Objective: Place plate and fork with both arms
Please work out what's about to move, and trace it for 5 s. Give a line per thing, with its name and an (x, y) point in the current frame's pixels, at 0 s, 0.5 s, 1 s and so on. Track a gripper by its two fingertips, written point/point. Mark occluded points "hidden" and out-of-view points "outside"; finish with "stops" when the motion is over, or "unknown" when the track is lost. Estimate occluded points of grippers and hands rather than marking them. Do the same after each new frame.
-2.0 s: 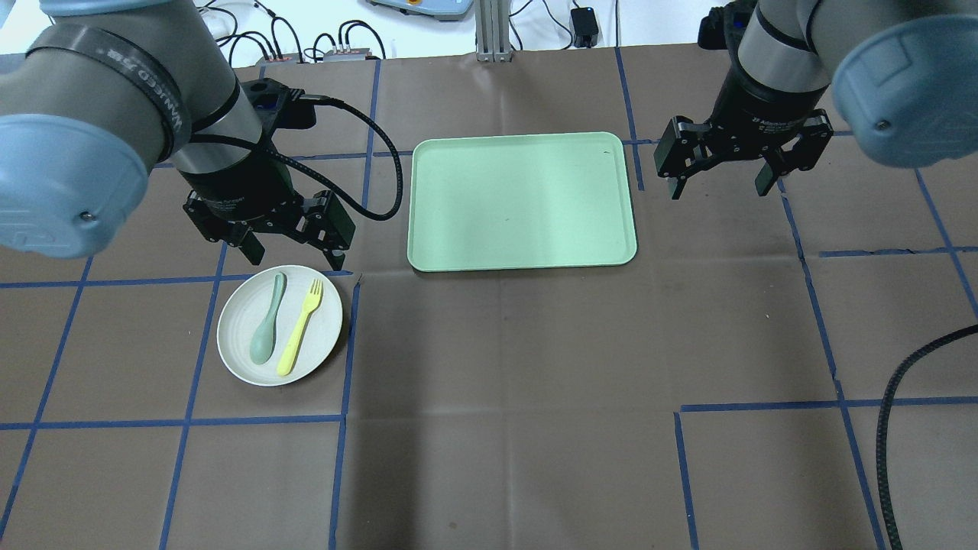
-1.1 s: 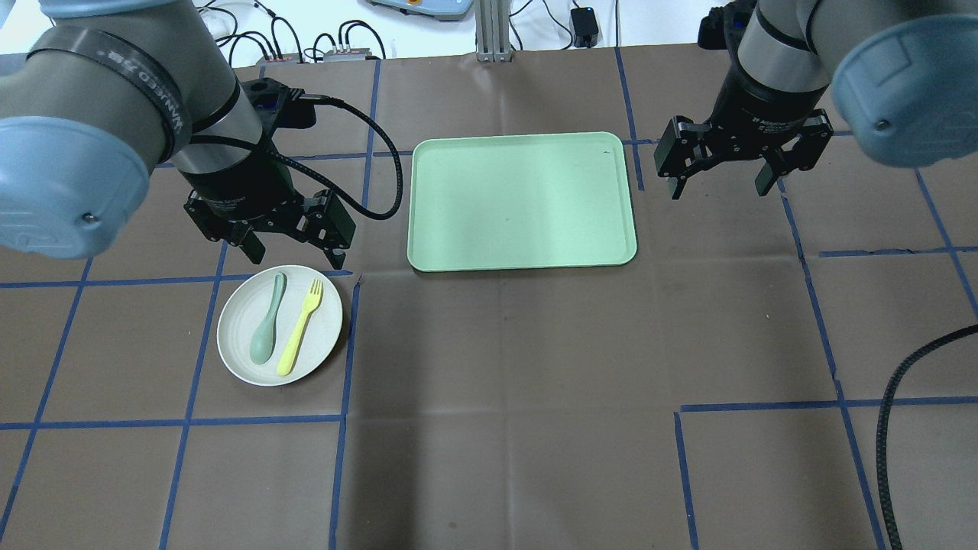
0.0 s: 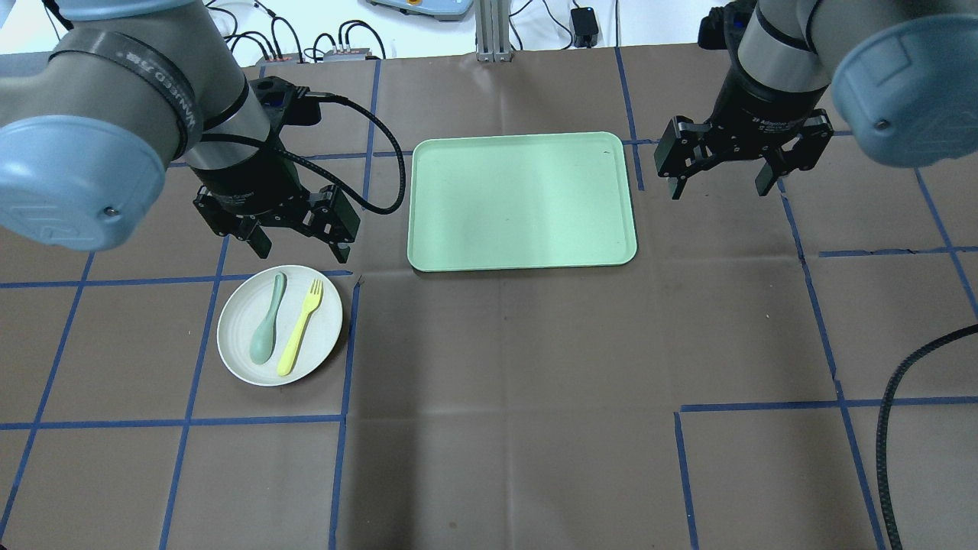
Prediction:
white round plate: (280, 325) (280, 325) (280, 325) (280, 325) (280, 325) (280, 325) (280, 325) (280, 325) (284, 321) (292, 314) (336, 284)
yellow plastic fork: (301, 325) (301, 325) (301, 325) (301, 325) (301, 325) (301, 325) (301, 325) (301, 325) (306, 321) (313, 314) (357, 284)
grey-green spoon: (267, 319) (267, 319) (267, 319) (267, 319) (267, 319) (267, 319) (267, 319) (267, 319) (272, 315) (279, 309) (323, 280)
robot's left gripper: (272, 252)/(343, 255) (276, 242)/(344, 244) (220, 261)/(279, 261) (212, 307)/(262, 307) (197, 320)/(245, 318) (210, 325)/(251, 322) (220, 327)/(247, 325) (220, 328)/(243, 325) (229, 325)/(236, 324) (240, 312)/(242, 311) (282, 290)/(284, 290)

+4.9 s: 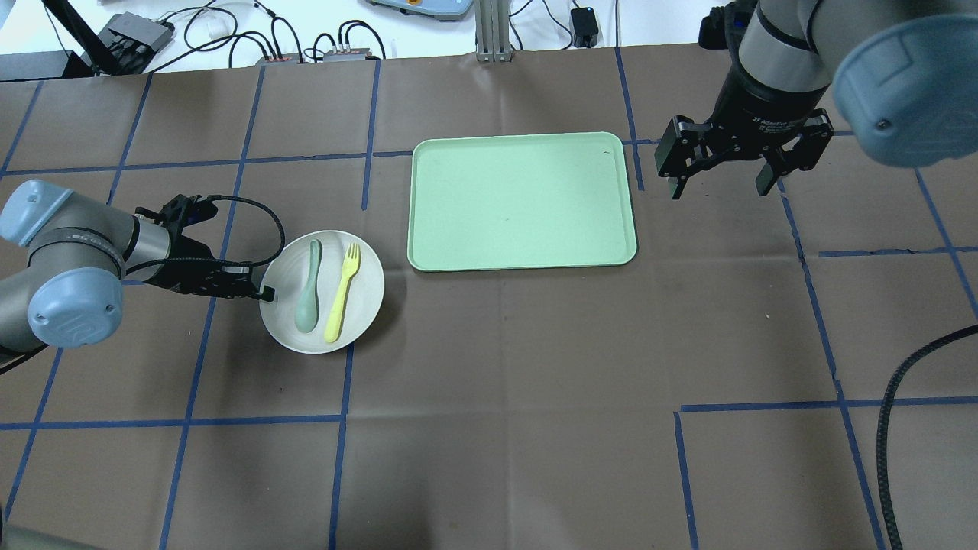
white round plate: (322, 292) (387, 256) (449, 223) (497, 202) (510, 194) stops
yellow plastic fork: (344, 292) (407, 256) (467, 225) (513, 205) (525, 197) stops
grey-green spoon: (310, 287) (373, 252) (434, 219) (481, 199) (493, 192) stops
robot's left gripper: (270, 295)/(272, 295) (336, 258)/(337, 257) (407, 213)/(409, 212) (447, 193)/(449, 193) (454, 187)/(456, 187) (455, 184)/(457, 183) (441, 182)/(469, 178) (380, 172)/(435, 170) (279, 236)/(354, 242) (253, 268)/(333, 274) (245, 268)/(324, 270)
robot's right gripper: (678, 192)/(757, 189) (678, 192)/(757, 189) (678, 192)/(757, 189) (678, 192)/(757, 189) (678, 192)/(756, 189) (678, 192)/(757, 189) (679, 192)/(758, 189) (678, 193)/(757, 190) (671, 174)/(748, 172) (625, 145)/(696, 144) (538, 132)/(602, 132)

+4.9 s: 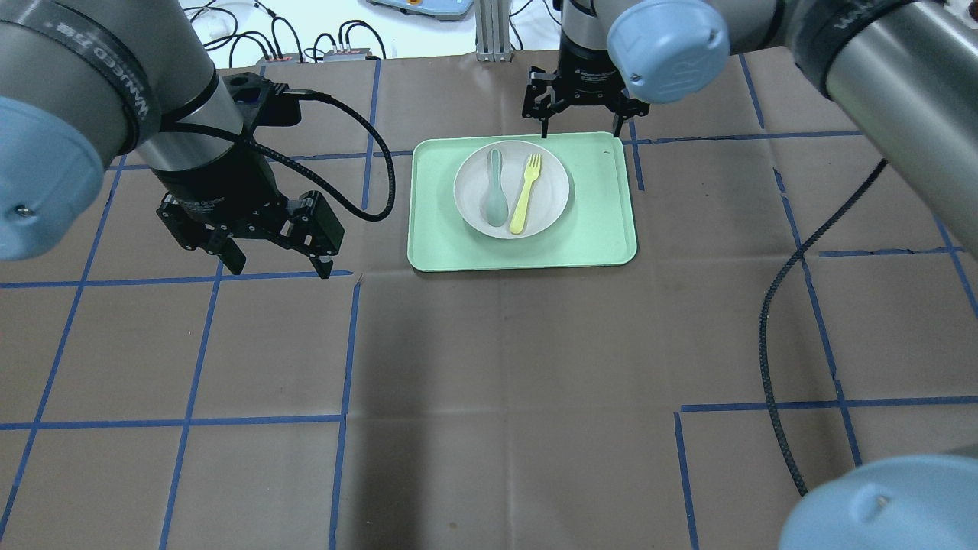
yellow plastic fork: (526, 191) (526, 191) (526, 191) (526, 191) (526, 191) (526, 191) (526, 191) (524, 192) (519, 186) (522, 169) (562, 161)
robot's left gripper: (246, 268)/(325, 271) (245, 266)/(323, 267) (244, 261)/(322, 262) (245, 262)/(322, 263) (246, 263)/(323, 263) (245, 262)/(323, 264) (245, 262)/(322, 264) (246, 262)/(323, 263) (246, 262)/(324, 263) (247, 258)/(324, 259) (250, 241)/(326, 243)
robot's right gripper: (553, 132)/(618, 132) (515, 142)/(566, 144) (508, 161)/(534, 162) (512, 175)/(531, 175) (513, 183)/(531, 184) (514, 191)/(531, 191) (517, 199)/(534, 199) (519, 200)/(533, 200) (519, 192)/(528, 192) (517, 175)/(527, 175) (555, 167)/(566, 167)

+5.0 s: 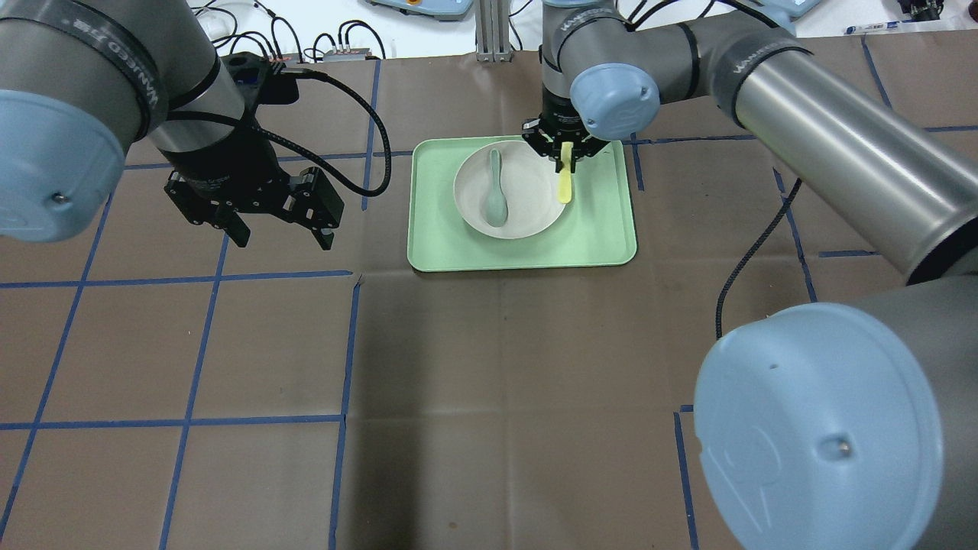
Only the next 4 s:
yellow plastic fork: (565, 160) (598, 173) (603, 183) stops
robot's right gripper: (560, 167)/(571, 167) (598, 178)/(608, 178) (595, 192)/(605, 192) (588, 182)/(621, 182) (605, 160)/(663, 156) (665, 158)/(735, 151) (683, 195)/(762, 189) (683, 206)/(762, 200) (683, 204)/(762, 197)

